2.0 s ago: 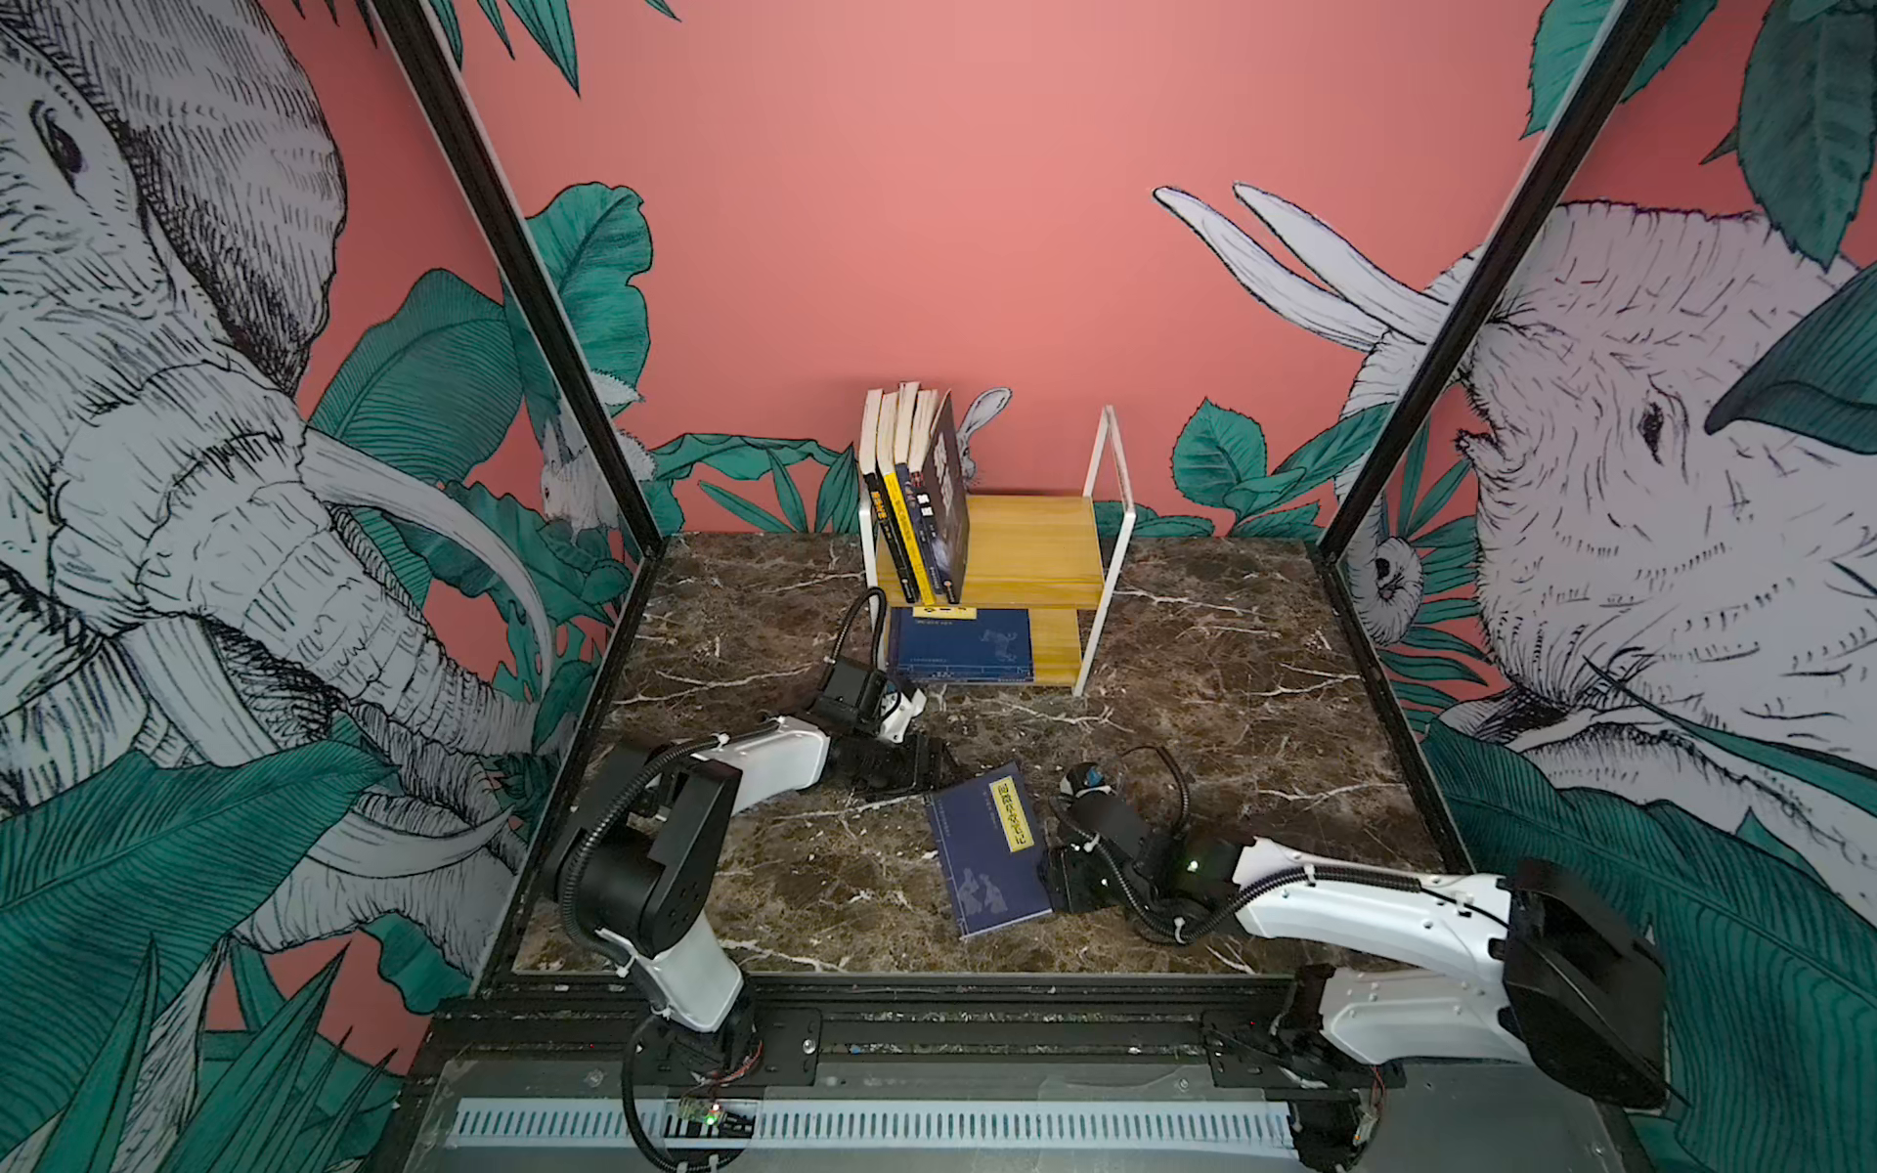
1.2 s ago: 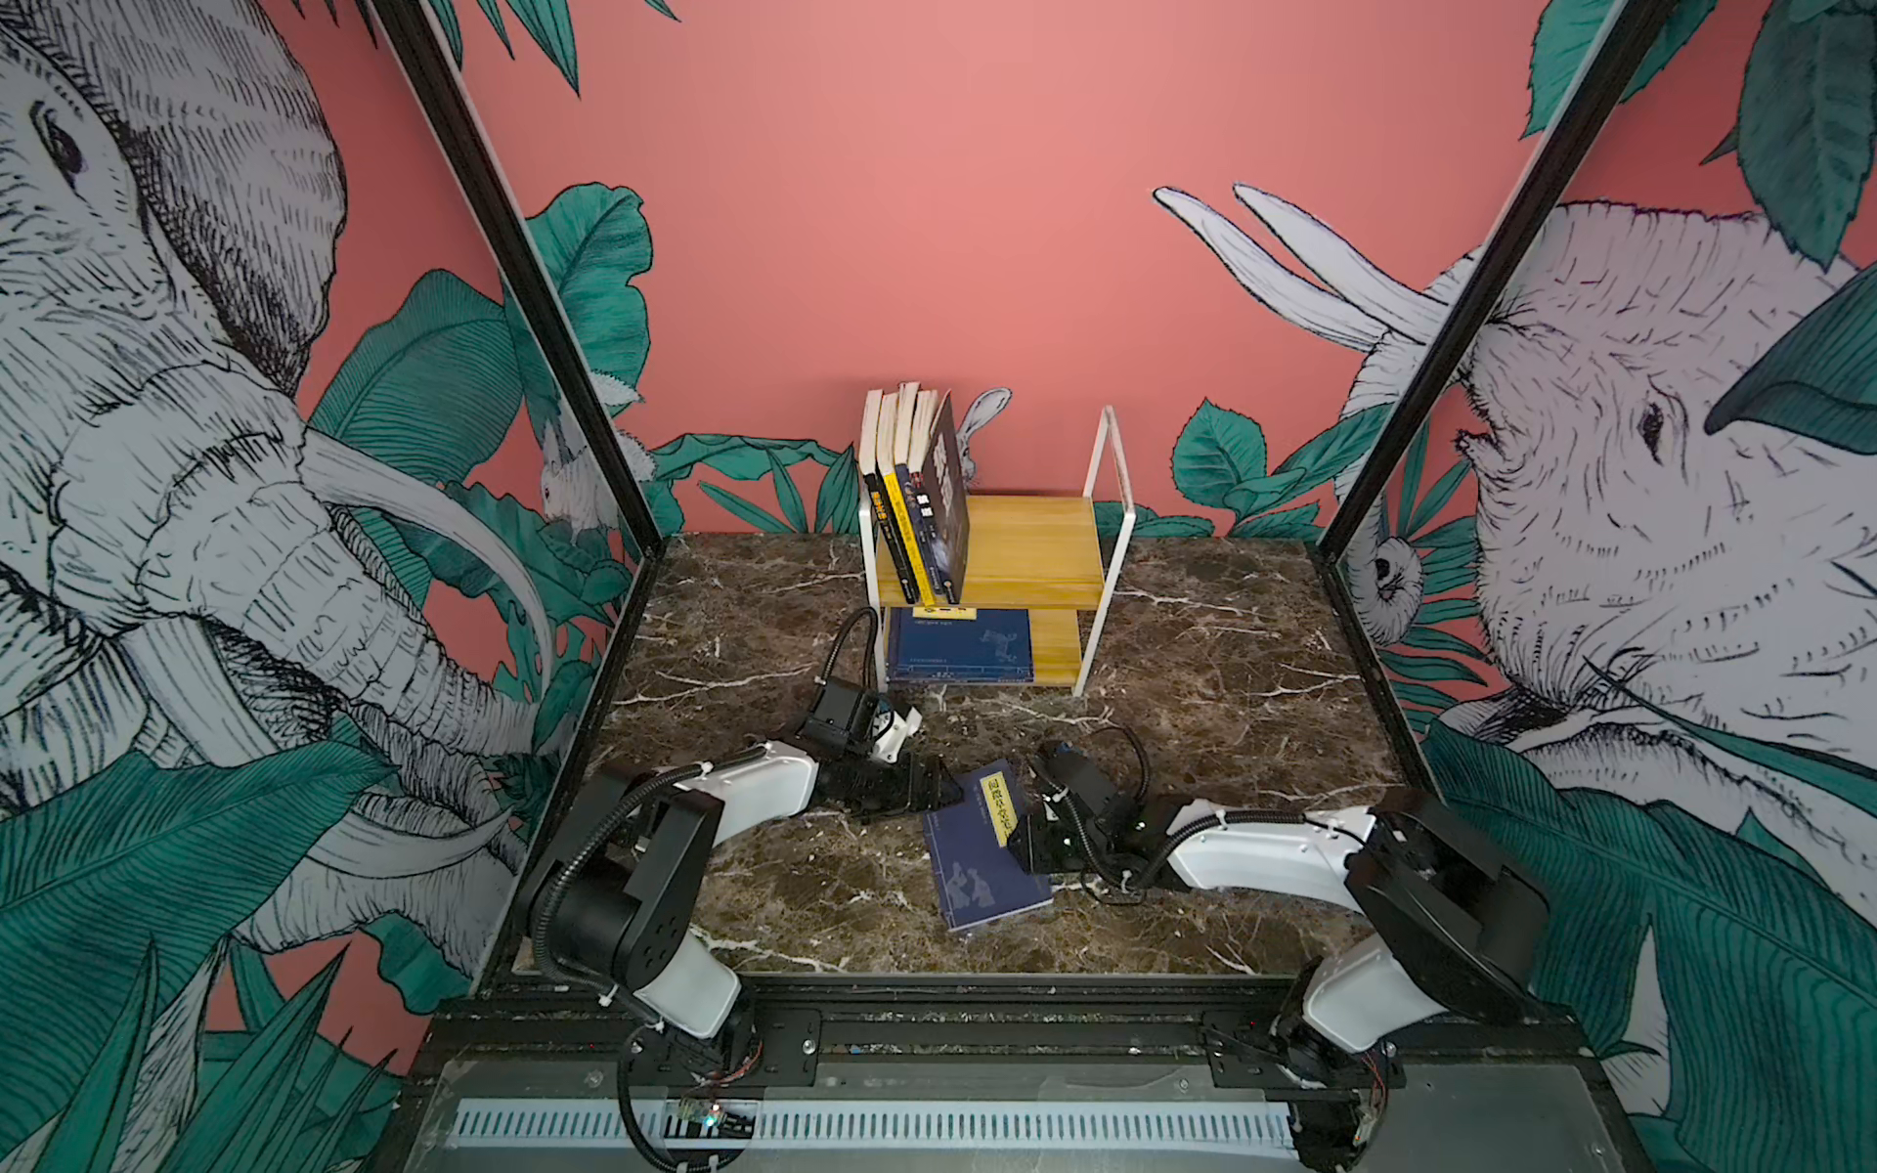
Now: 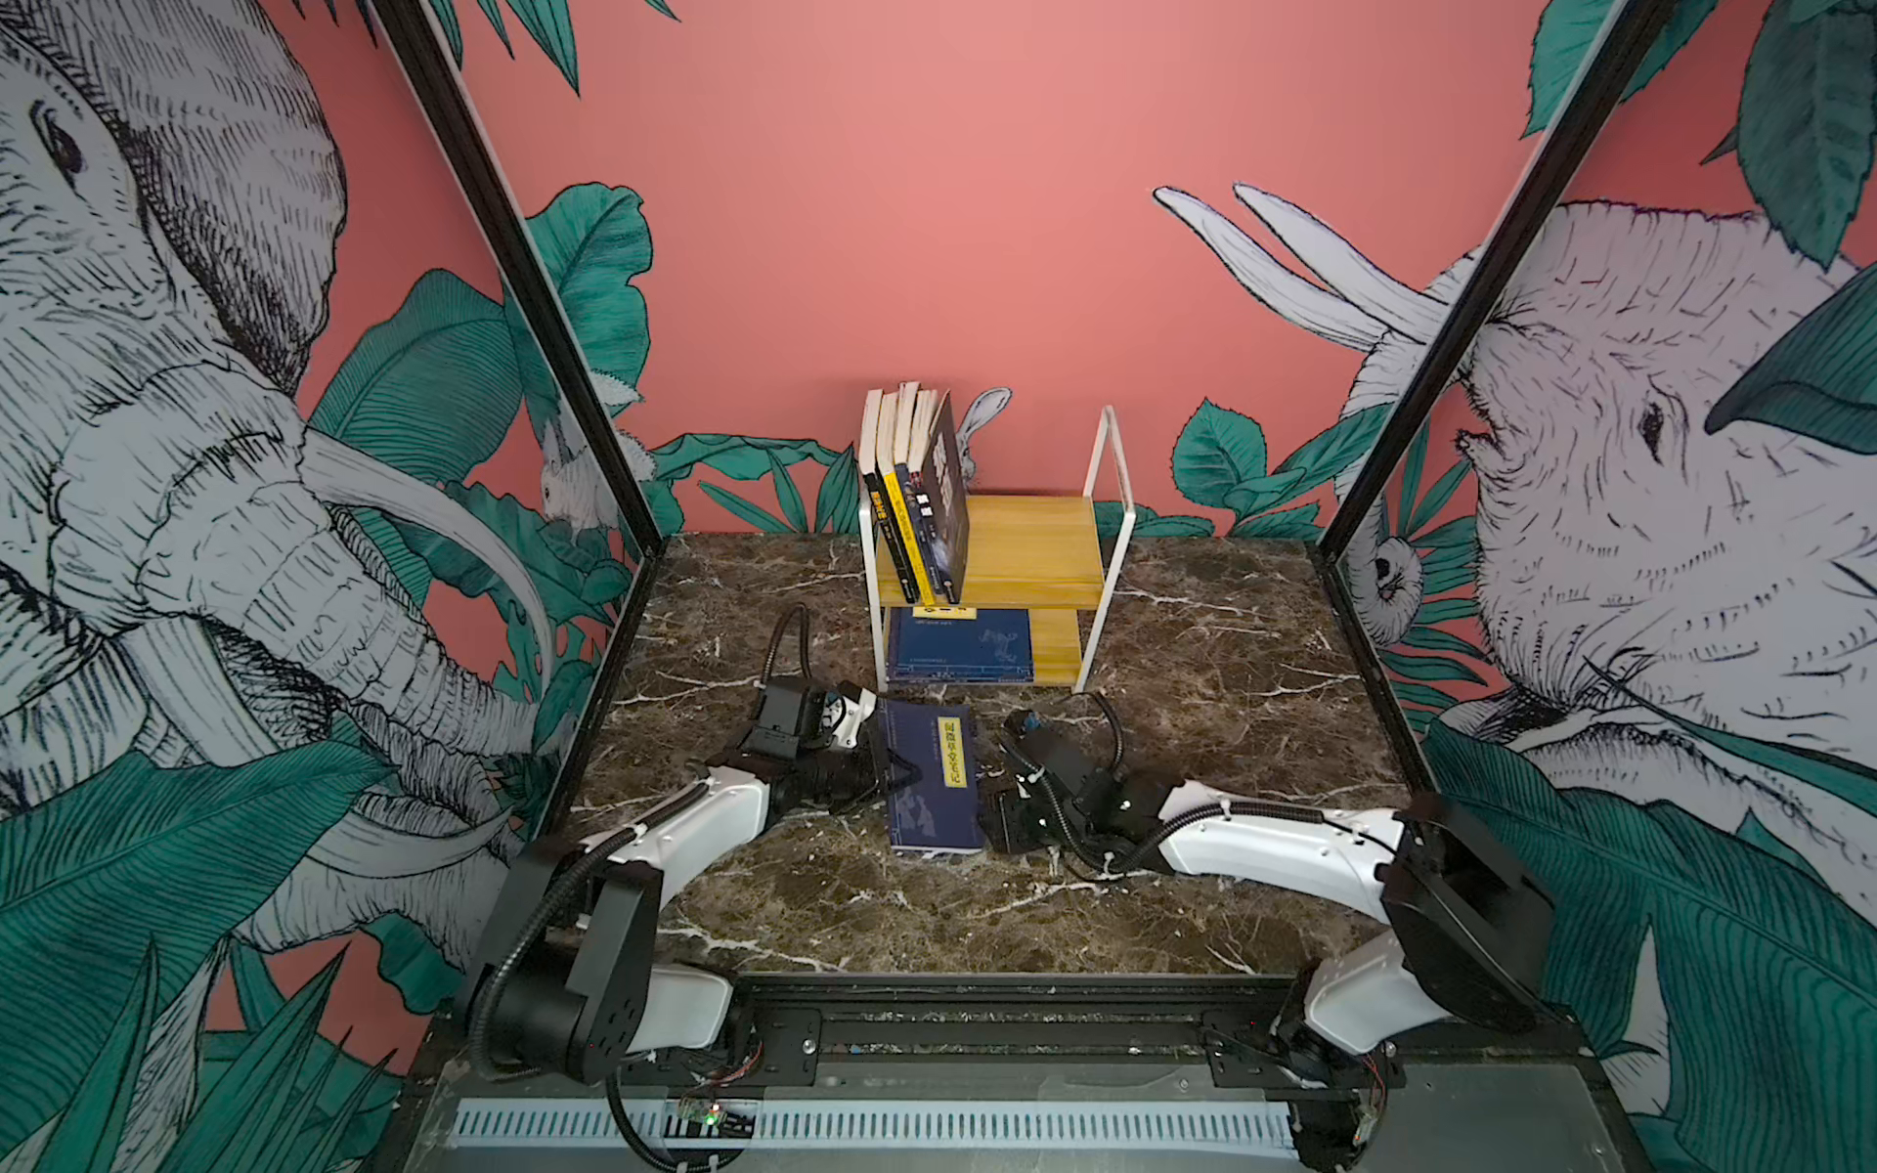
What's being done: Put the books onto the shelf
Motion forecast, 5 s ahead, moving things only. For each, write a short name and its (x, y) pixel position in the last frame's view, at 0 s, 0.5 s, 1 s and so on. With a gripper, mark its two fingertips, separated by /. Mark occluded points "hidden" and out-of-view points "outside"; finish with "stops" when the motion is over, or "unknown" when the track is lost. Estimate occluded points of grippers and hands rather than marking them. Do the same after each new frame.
dark blue book with yellow label: (930, 774) (913, 747) (908, 738) (909, 739) (926, 753) (957, 782) (932, 815) (928, 813) (907, 786) (885, 759) (871, 733)
robot's left gripper: (916, 776)/(919, 774) (888, 743)/(890, 742) (895, 739)/(897, 737) (896, 742)/(898, 741) (892, 755)/(910, 740) (854, 725)/(888, 710) (869, 734)/(900, 720) (903, 749)/(910, 748) (898, 736)/(900, 735) (828, 711)/(829, 710) (821, 696)/(822, 694)
robot's right gripper: (977, 817)/(1013, 811) (907, 824)/(944, 777) (899, 836)/(914, 798) (893, 788)/(899, 779) (912, 787)/(913, 784) (952, 821)/(952, 819) (936, 859)/(934, 858) (933, 860)/(932, 859) (931, 855)/(919, 843) (891, 832)/(885, 810) (846, 810)/(849, 788)

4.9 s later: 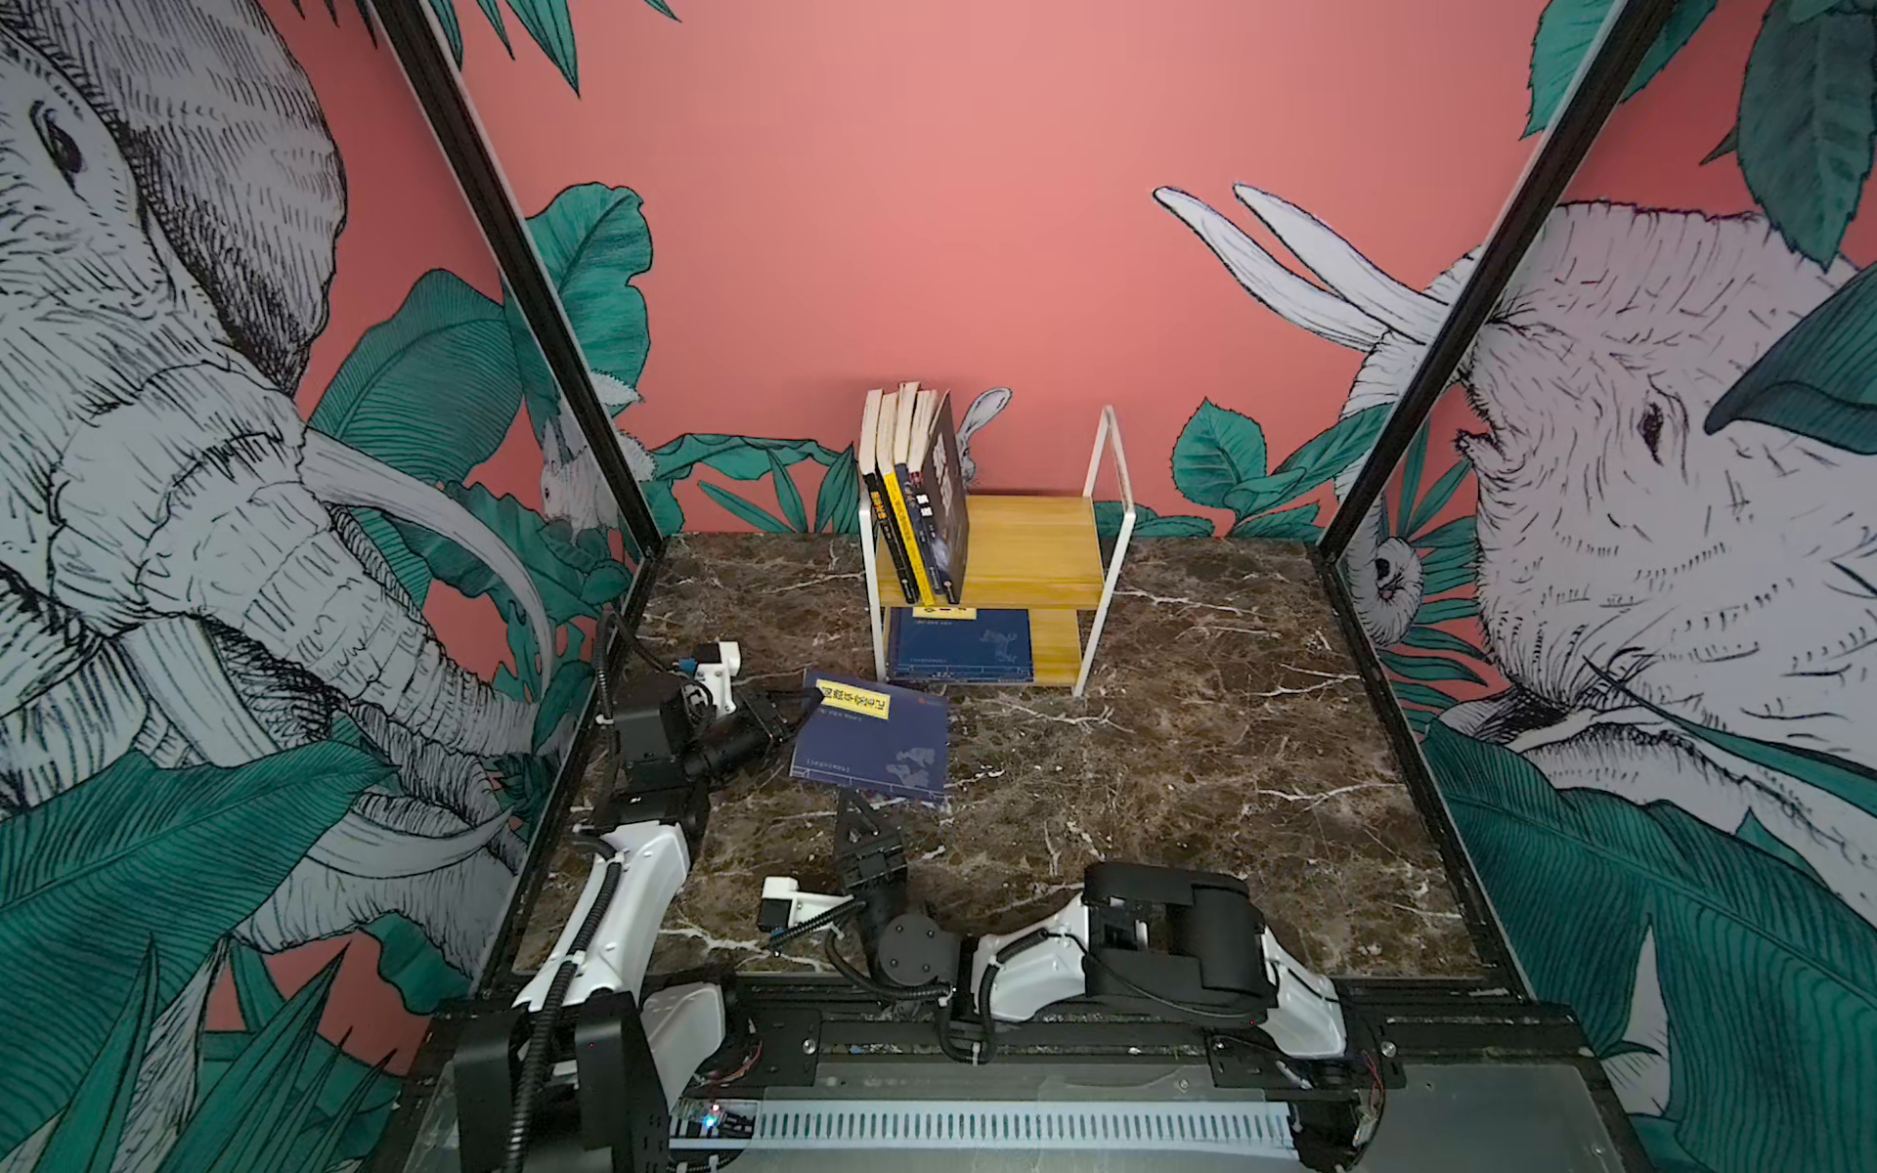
dark blue book with yellow label: (871, 733) (874, 733) (910, 750) (959, 726) (957, 667) (958, 667) (963, 674) (962, 675) (964, 661) stops
robot's left gripper: (820, 697)/(821, 695) (823, 697)/(824, 694) (804, 713)/(827, 686) (750, 724)/(804, 702) (729, 728)/(794, 718) stops
robot's right gripper: (846, 814)/(848, 791) (858, 750)/(864, 738) (897, 756)/(897, 754) (950, 737)/(950, 735) (946, 677)/(946, 674) (950, 672)/(950, 669) (958, 694)/(959, 664) (953, 707)/(954, 661) (955, 681)/(959, 635) (963, 711)/(963, 659) (1001, 714)/(1001, 661)

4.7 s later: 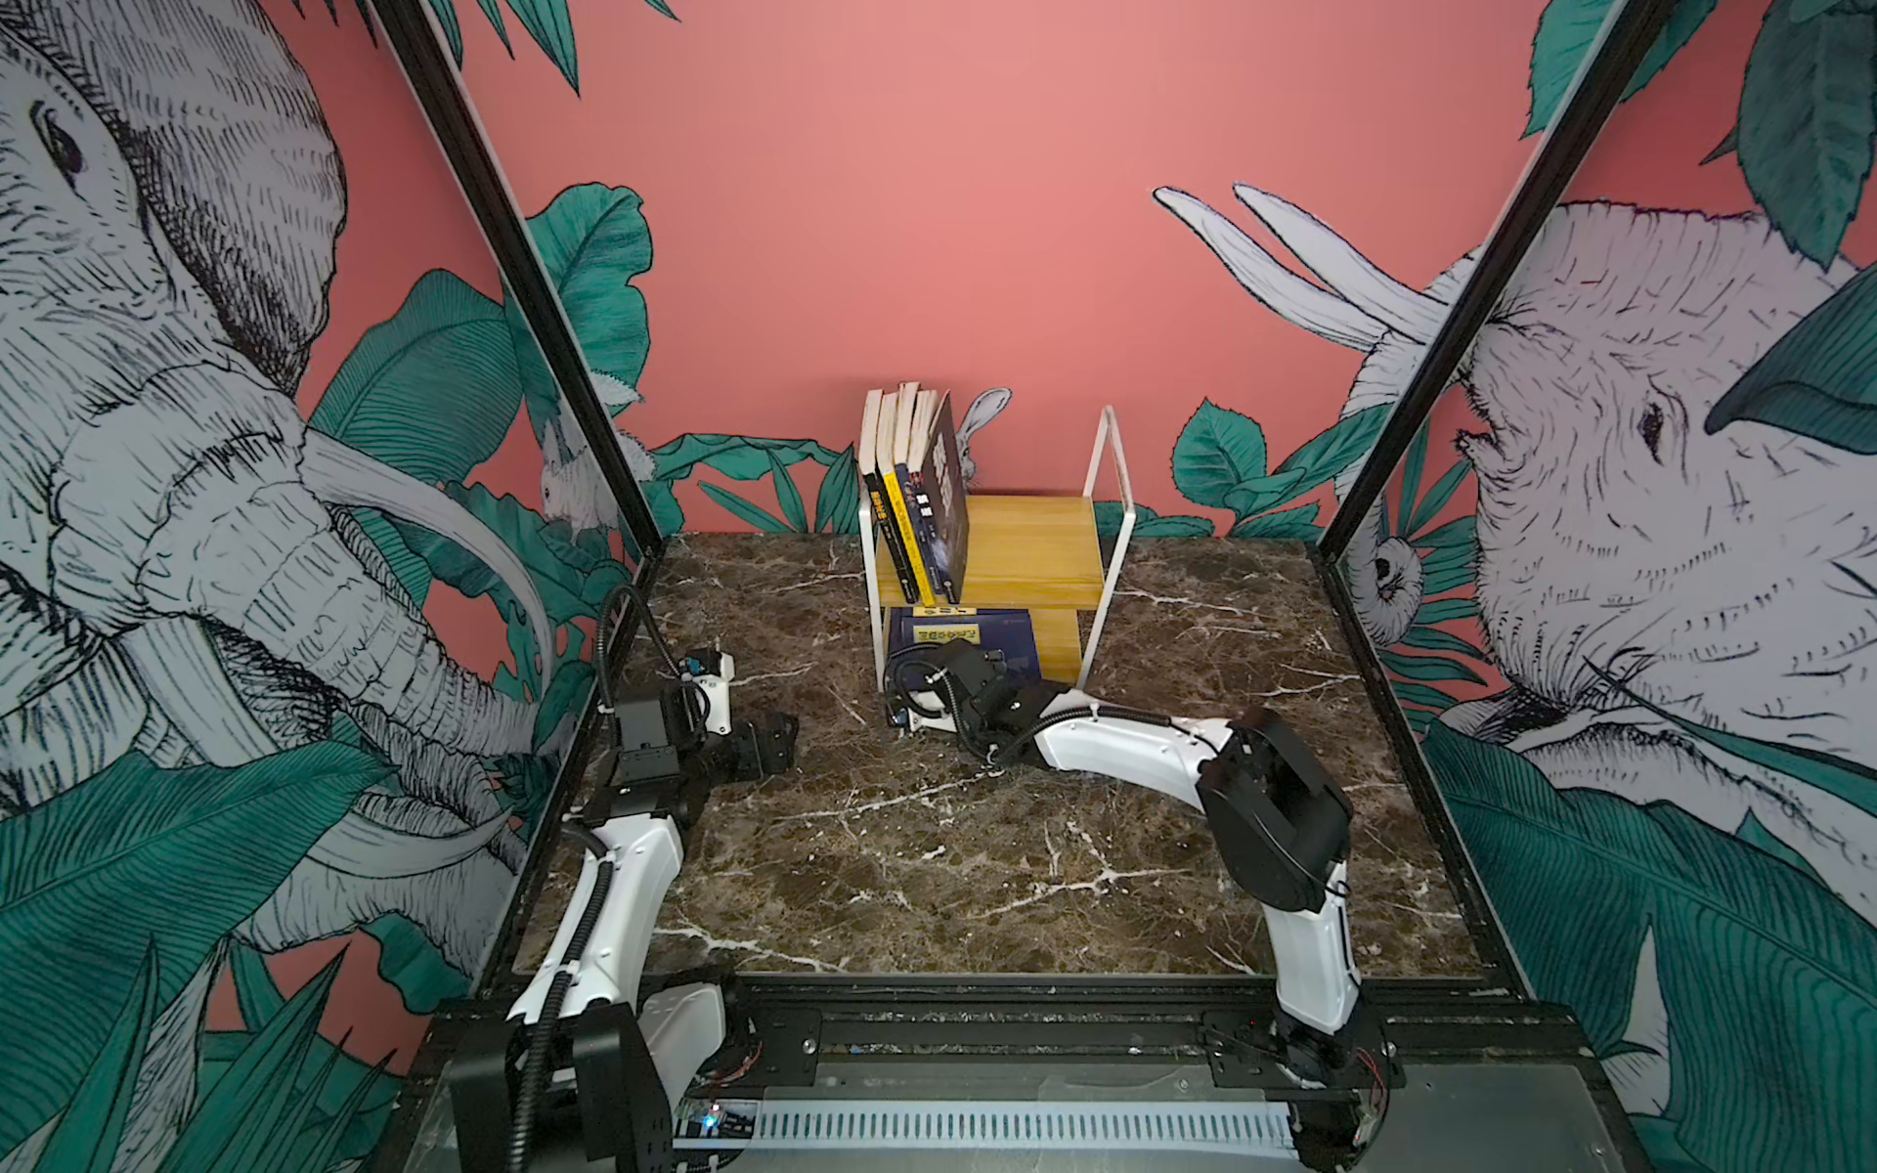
robot's right gripper: (971, 712)/(970, 659) (1037, 719)/(1051, 666) (1060, 730)/(1093, 699) (1021, 703)/(1051, 679) (1006, 687)/(1039, 669) (982, 731)/(1007, 713) (951, 726)/(951, 726) (918, 696)/(918, 696) (922, 680)/(922, 680) (976, 702)/(976, 702) (1008, 685)/(1008, 685)

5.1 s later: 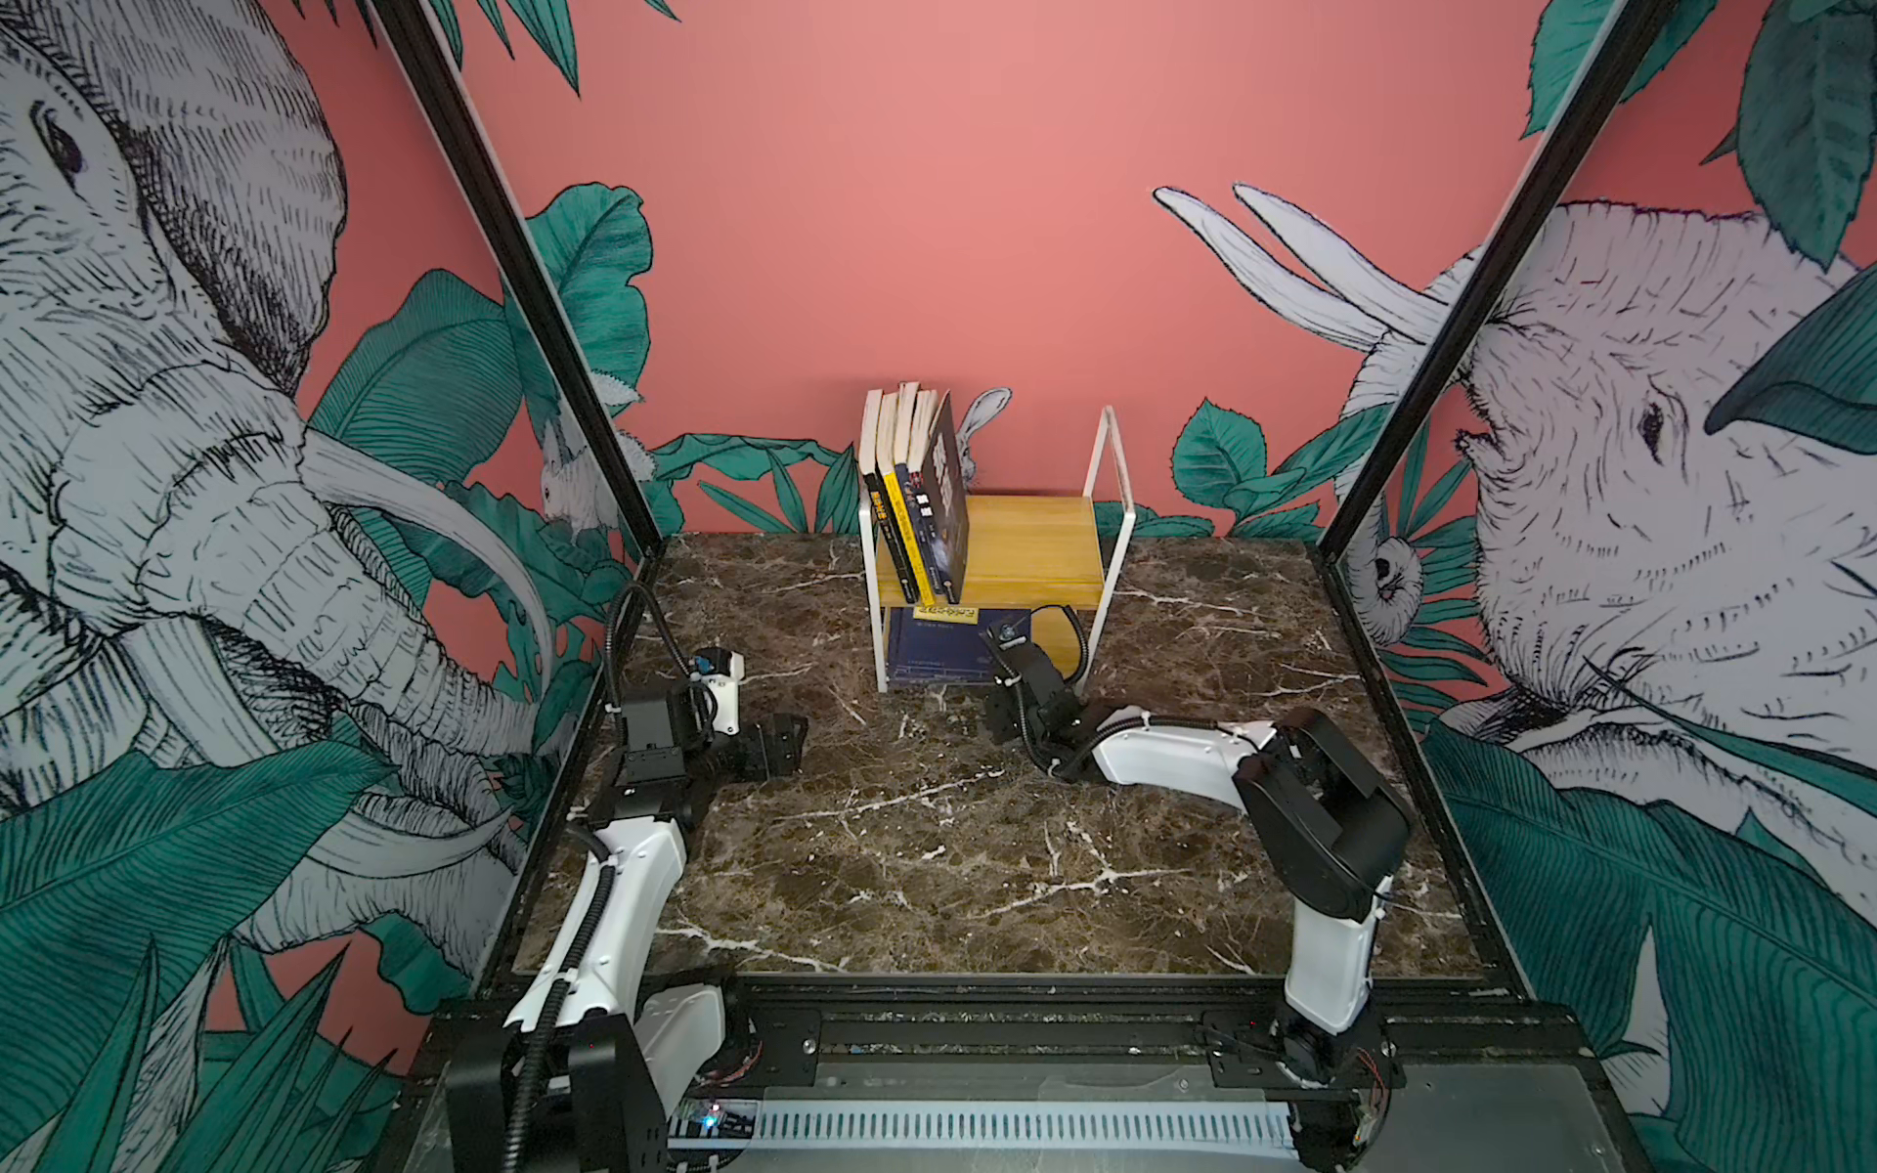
robot's right gripper: (1007, 681)/(1007, 681) (996, 671)/(996, 671) (967, 682)/(967, 682) (912, 673)/(912, 673) (923, 697)/(923, 697) (911, 678)/(911, 678) (917, 676)/(917, 676) (928, 693)/(928, 693) (1007, 761)/(1046, 753) (1116, 736)/(1191, 729) (1217, 713)/(1296, 718)

